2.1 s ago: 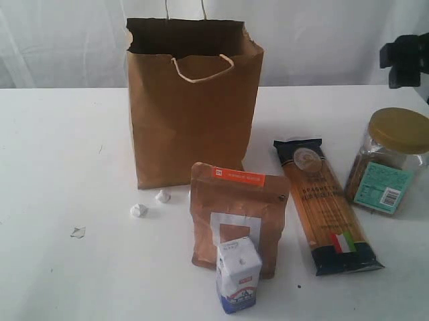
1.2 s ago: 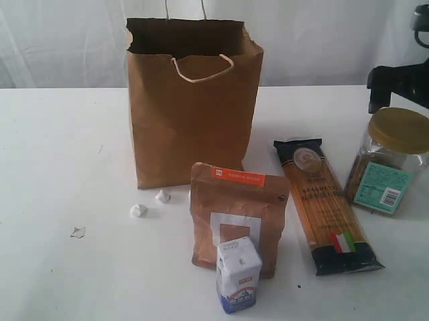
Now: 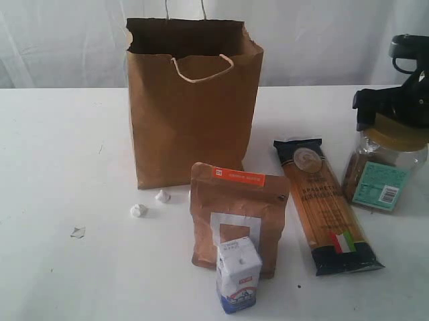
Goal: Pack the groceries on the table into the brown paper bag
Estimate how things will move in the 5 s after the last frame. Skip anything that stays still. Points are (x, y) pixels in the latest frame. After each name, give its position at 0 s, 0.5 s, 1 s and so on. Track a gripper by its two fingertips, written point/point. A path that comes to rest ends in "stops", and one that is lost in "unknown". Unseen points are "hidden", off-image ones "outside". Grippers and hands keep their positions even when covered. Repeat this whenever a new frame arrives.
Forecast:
clear jar with gold lid: (387, 157) (392, 110) (364, 50) (298, 0) (240, 0) (222, 4) (214, 22) (218, 43) (220, 59) stops
robot's right gripper: (360, 129)/(423, 139) (380, 74)/outside outside outside outside outside outside outside (184, 23)/(239, 9) (185, 20)/(240, 7) (186, 25)/(240, 10)

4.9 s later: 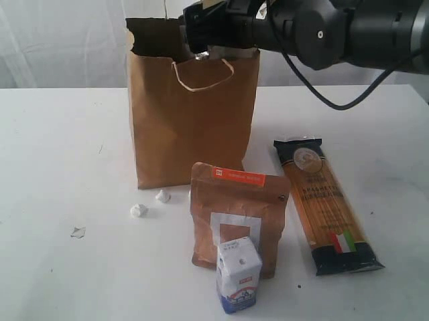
clear jar with gold lid: (220, 59) (223, 59) (220, 55) (215, 49) (217, 55) (220, 65) (221, 68) stops
robot's right gripper: (186, 26)/(240, 11) (187, 31)/(240, 11) (175, 5)/outside (165, 26)/(219, 6) (166, 18)/outside (162, 5)/outside (168, 23)/(222, 12) outside outside (346, 58)/(367, 51) (266, 147)/(299, 108)

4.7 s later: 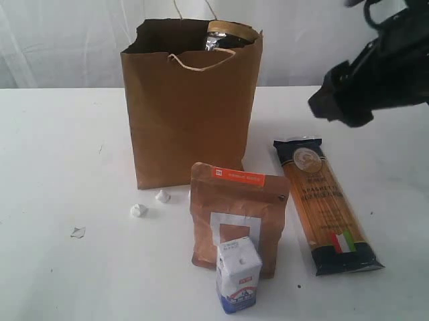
brown pouch with white square: (238, 219) (238, 219) (234, 211) (217, 147) (220, 60) (276, 218) (269, 217) stops
robot's right gripper: (313, 109)/(360, 83) (244, 175)/(272, 134) (227, 197)/(250, 155) (216, 120)/(217, 119) outside outside (252, 61)/(269, 44) (276, 144)/(302, 95) (256, 184)/(273, 135) (252, 210)/(261, 166) (256, 198)/(257, 197)

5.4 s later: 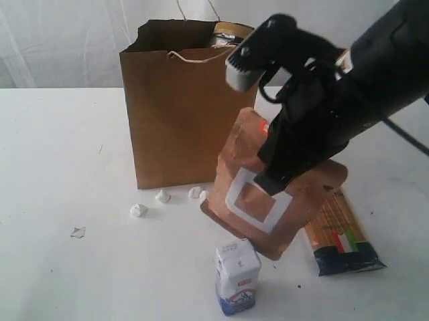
clear jar with gold lid: (225, 70) (225, 70) hidden (225, 70) (225, 70) (225, 70) (225, 70) (227, 70) (221, 66) (216, 64) (217, 65)
brown pouch with white square: (270, 185) (284, 113) (261, 20) (225, 0) (208, 0) (191, 0) (196, 3) (197, 18) (187, 34) (177, 48) (173, 59)
robot's right gripper: (267, 154)/(268, 153) (294, 68)/(296, 67) outside outside outside outside outside outside (189, 1)/(190, 0) (169, 28)/(170, 28) (160, 41)/(166, 38)

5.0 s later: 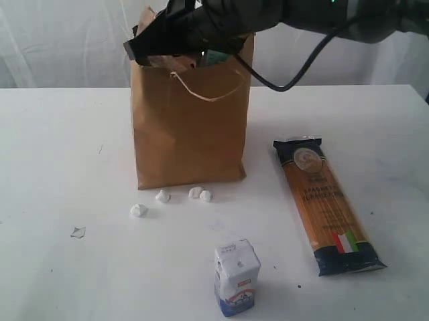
brown pouch with white square: (173, 59) (171, 80) (168, 90) stops
small white and blue milk carton: (237, 278) (237, 278) (237, 278) (237, 278) (237, 278) (237, 278) (237, 278) (231, 259) (223, 230) hidden hidden
robot's right gripper: (160, 41)/(166, 38) (147, 44)/(184, 30) (177, 6)/outside (321, 7)/outside (297, 218)/(347, 196) (228, 272)/(272, 241) (215, 291)/(258, 260) (216, 280)/(245, 259) (212, 183)/(244, 164) outside outside

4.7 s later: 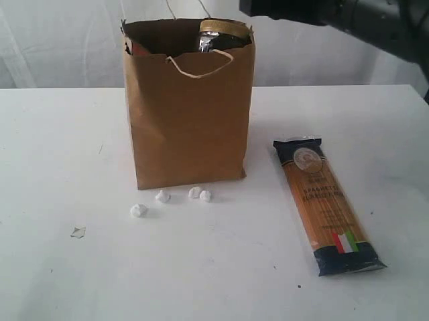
small white and blue milk carton: hidden hidden (182, 12) hidden (177, 28) hidden hidden hidden hidden hidden hidden
robot's right gripper: outside outside (171, 12)/outside (162, 26)/(189, 15) (165, 48)/(192, 38) (155, 53)/(195, 40) (160, 46)/(202, 33) (176, 30)/(216, 16) (199, 12)/outside (283, 16)/(332, 1) (372, 87)/(425, 80)

